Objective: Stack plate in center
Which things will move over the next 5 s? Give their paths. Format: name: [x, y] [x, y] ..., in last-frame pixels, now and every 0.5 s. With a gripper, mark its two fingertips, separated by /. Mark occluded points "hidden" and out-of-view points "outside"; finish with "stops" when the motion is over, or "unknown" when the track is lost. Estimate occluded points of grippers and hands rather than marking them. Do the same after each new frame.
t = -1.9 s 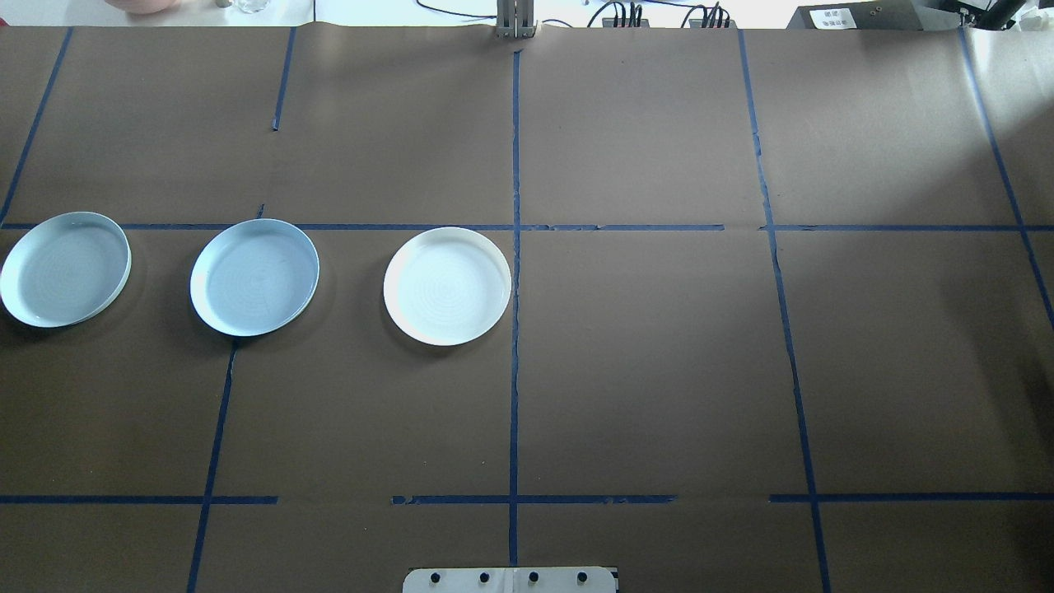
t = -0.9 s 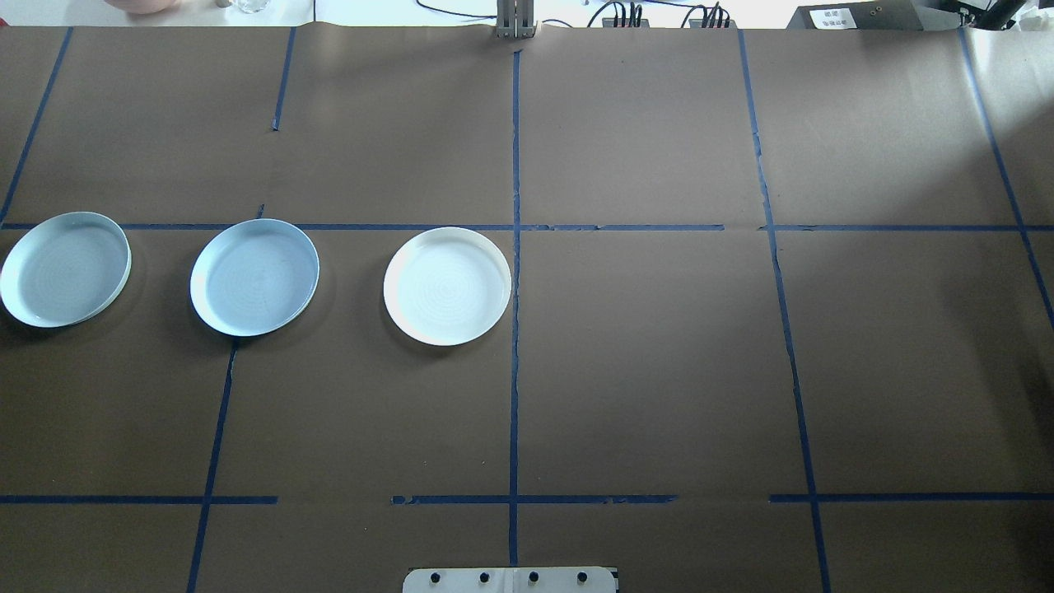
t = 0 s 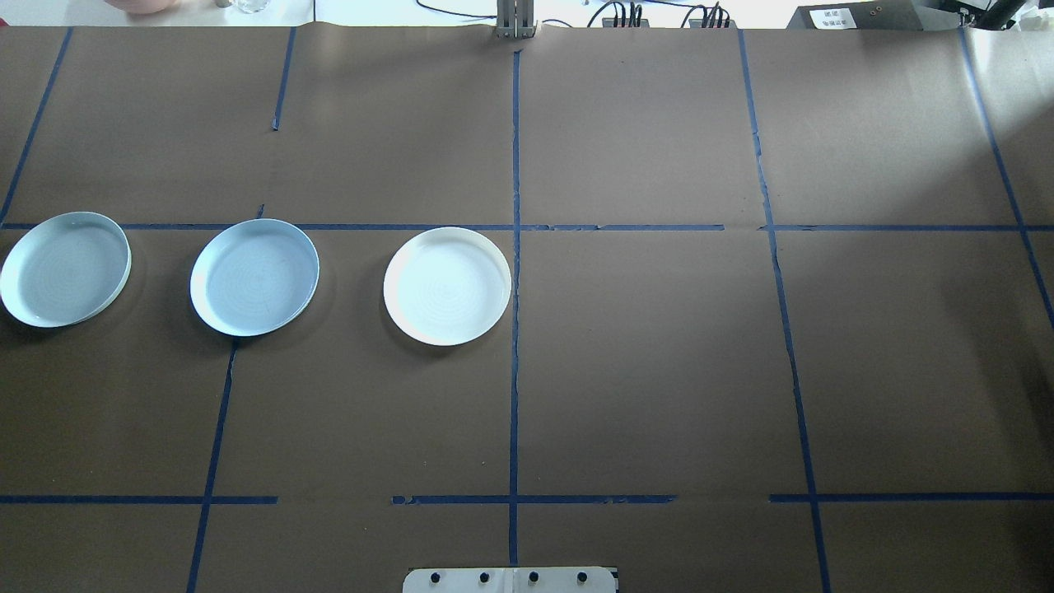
pale blue plate: [66, 269] [66, 269] [66, 269] [69, 276] [85, 266] [103, 259] [185, 263] [227, 260] [245, 266] [252, 272] [252, 275]
gripper: outside outside [25, 272]/[18, 278] [22, 273]/[16, 280] [35, 262]/[29, 269] [53, 256]/[47, 262] [134, 258]/[127, 265] [176, 254]/[170, 260] [193, 256]/[186, 263] [211, 249]/[187, 256] [226, 239]/[183, 247]

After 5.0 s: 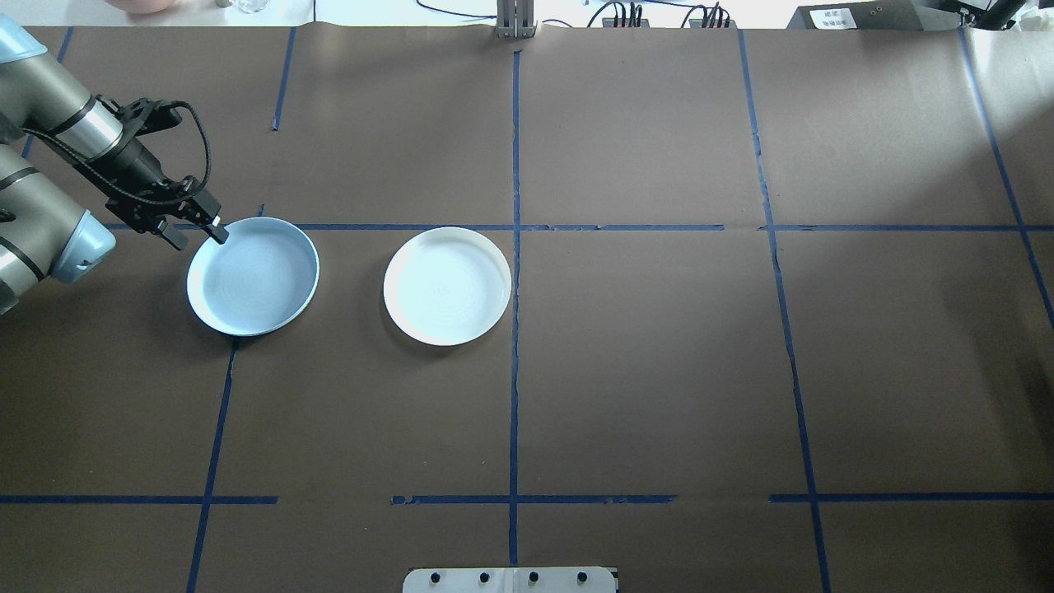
white plate: [446, 287] [446, 287] [446, 287] [446, 287] [442, 278] [419, 239] [345, 219] [271, 240] [239, 259] stops
gripper: [226, 239]/[183, 247] [346, 242]/[292, 258] [400, 276]/[348, 292] [415, 302]/[373, 311] [400, 296]/[383, 302] [366, 253]/[357, 259] [287, 226]/[282, 232] [214, 244]/[207, 250] [182, 261]/[175, 268] stops

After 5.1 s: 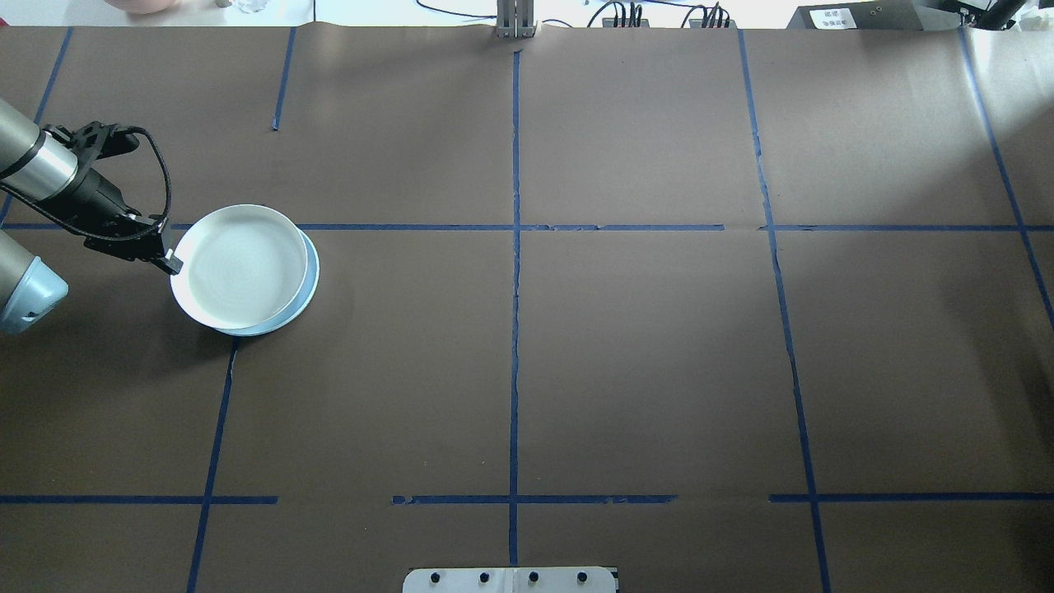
gripper: [181, 267]/[175, 273] [181, 265]/[156, 271] [142, 245]/[93, 246] outside outside outside outside outside outside outside outside

